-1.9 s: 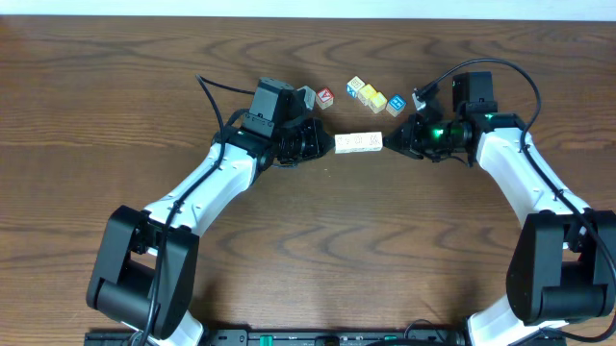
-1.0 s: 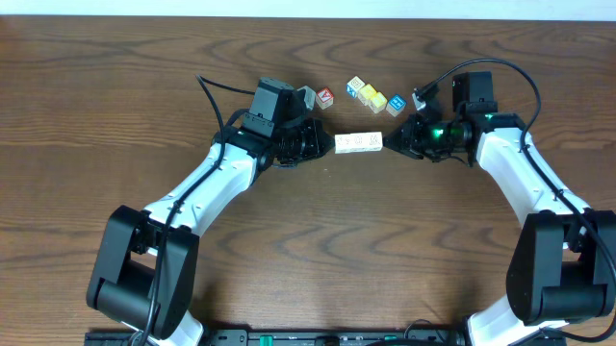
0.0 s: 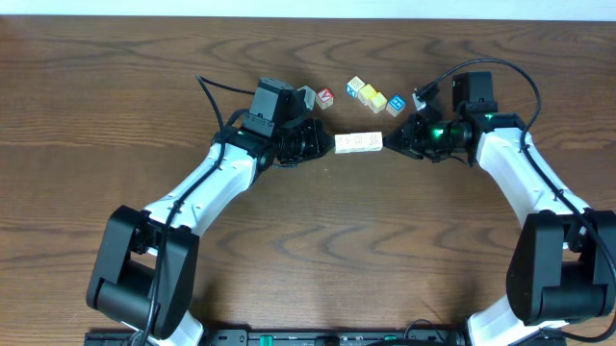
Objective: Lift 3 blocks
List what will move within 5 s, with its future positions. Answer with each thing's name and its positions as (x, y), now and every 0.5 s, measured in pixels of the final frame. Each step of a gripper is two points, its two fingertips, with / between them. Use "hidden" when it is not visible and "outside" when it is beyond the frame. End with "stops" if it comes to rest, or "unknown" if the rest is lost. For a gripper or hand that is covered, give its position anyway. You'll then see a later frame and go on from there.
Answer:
white picture block: (343, 143) (343, 144) (343, 145) (342, 146) (342, 146) (341, 147) (340, 149) (340, 150) (340, 152) (339, 156) (338, 160)
white block marked O: (358, 142) (358, 143) (358, 144) (358, 145) (357, 145) (357, 145) (355, 146) (354, 147) (354, 150) (353, 154) (352, 157)
white picture block: (374, 141) (374, 142) (373, 142) (373, 144) (372, 144) (372, 143) (370, 143) (370, 144) (369, 149) (368, 152) (367, 155)
robot's left gripper: (334, 142)/(335, 142) (334, 142)/(335, 142) (334, 144)/(335, 144) (334, 144)/(335, 144) (334, 144)/(335, 144) (333, 145)/(334, 145) (332, 149)/(333, 148) (332, 151)/(333, 151) (332, 152)/(333, 151) (331, 154)/(332, 154) (330, 160)/(331, 159)
robot's right gripper: (381, 141)/(381, 141) (381, 142)/(381, 142) (381, 142)/(381, 142) (380, 143)/(380, 143) (379, 144)/(379, 144) (379, 141)/(379, 141) (378, 141)/(378, 141) (378, 142)/(378, 142) (376, 148)/(376, 148) (375, 152)/(375, 152) (373, 155)/(373, 155)

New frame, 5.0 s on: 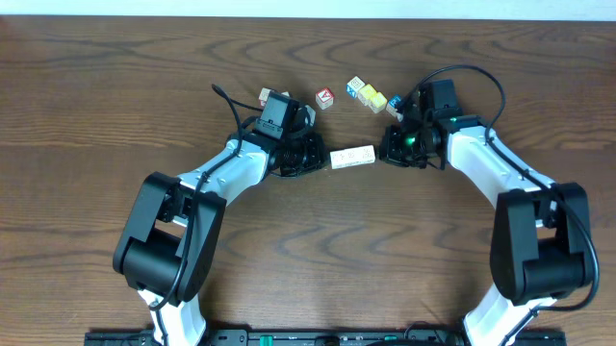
white block marked O: (352, 157) (352, 160) (353, 163) (354, 165) (354, 166) stops
white picture block: (367, 155) (367, 160) (367, 160) (368, 163) (369, 165) (368, 167) stops
robot's left gripper: (330, 160)/(331, 159) (330, 160)/(331, 160) (331, 167)/(332, 167) (332, 167)/(333, 166) (332, 166)/(333, 166) (328, 167)/(333, 165) (316, 173)/(326, 171) (266, 153)/(277, 149) (200, 157)/(233, 144) stops
robot's right gripper: (373, 154)/(373, 154) (373, 158)/(373, 158) (373, 158)/(373, 158) (374, 162)/(374, 162) (375, 166)/(375, 166) (375, 166)/(380, 168) (381, 173)/(397, 179) (402, 151)/(442, 165) (412, 170)/(462, 175) (409, 199)/(461, 204) (410, 199)/(463, 203)

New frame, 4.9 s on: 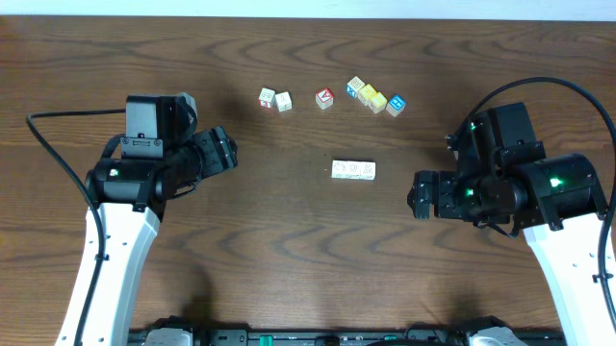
robot's left gripper: (200, 158)/(233, 145) (199, 158)/(233, 145) (200, 158)/(233, 145) (199, 158)/(233, 145) (199, 158)/(233, 145) (199, 158)/(233, 145) (199, 158)/(233, 145) (199, 158)/(233, 145) (199, 158)/(233, 145) (199, 158)/(233, 145) (195, 171)/(231, 164)
robot's right gripper: (409, 199)/(462, 203) (416, 190)/(469, 191) (430, 190)/(482, 186) (443, 200)/(494, 200) (446, 199)/(497, 200) (443, 196)/(492, 198) (450, 190)/(499, 194) stops

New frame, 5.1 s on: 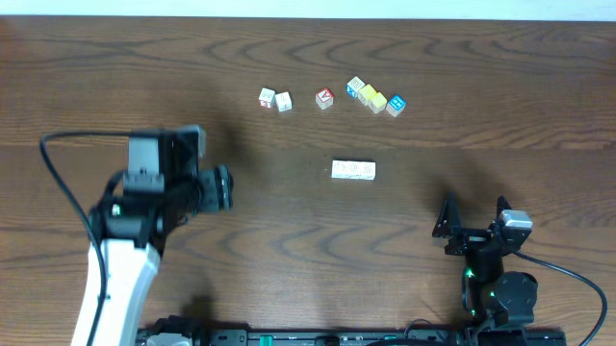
robot's left gripper: (194, 184)/(230, 181) (188, 202)/(227, 208) (182, 210)/(221, 215) (170, 200)/(210, 203) (168, 195)/(208, 197) (158, 196)/(198, 195) (152, 200)/(192, 196) stops

